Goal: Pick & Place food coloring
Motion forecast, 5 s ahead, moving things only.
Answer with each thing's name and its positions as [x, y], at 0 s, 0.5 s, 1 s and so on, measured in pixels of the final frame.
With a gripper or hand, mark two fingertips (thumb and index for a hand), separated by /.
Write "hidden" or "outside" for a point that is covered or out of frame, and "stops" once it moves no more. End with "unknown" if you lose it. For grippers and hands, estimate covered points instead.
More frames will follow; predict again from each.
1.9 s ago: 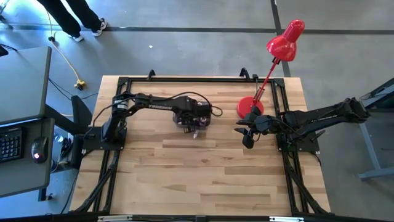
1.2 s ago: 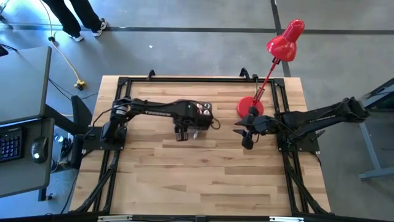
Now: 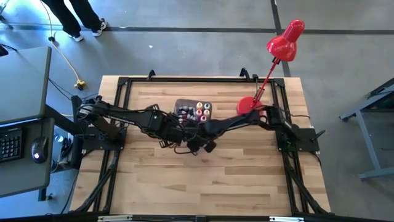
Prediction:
robot's left gripper: [161, 119]/[164, 127] [159, 120]/[162, 127] [158, 120]/[161, 127] [158, 120]/[161, 127] [158, 119]/[161, 126] [159, 120]/[162, 128] [158, 118]/[161, 126] [141, 103]/[146, 110] [156, 122]/[156, 129] [154, 123]/[154, 130] [156, 125]/[156, 132]
robot's right gripper: [198, 138]/[194, 135] [200, 134]/[195, 131] [200, 134]/[198, 132] [200, 130]/[198, 128] [194, 115]/[192, 113] [192, 111]/[190, 108] [194, 108]/[191, 104] [222, 108]/[221, 102] [255, 131]/[252, 124] [258, 130]/[257, 123] [251, 132]/[250, 126]

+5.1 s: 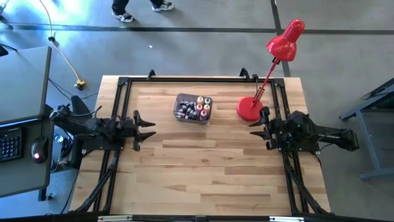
human hand: outside outside outside outside outside outside outside outside [13, 199]/[20, 184] [22, 158]/[28, 145] [28, 153]/[34, 142]

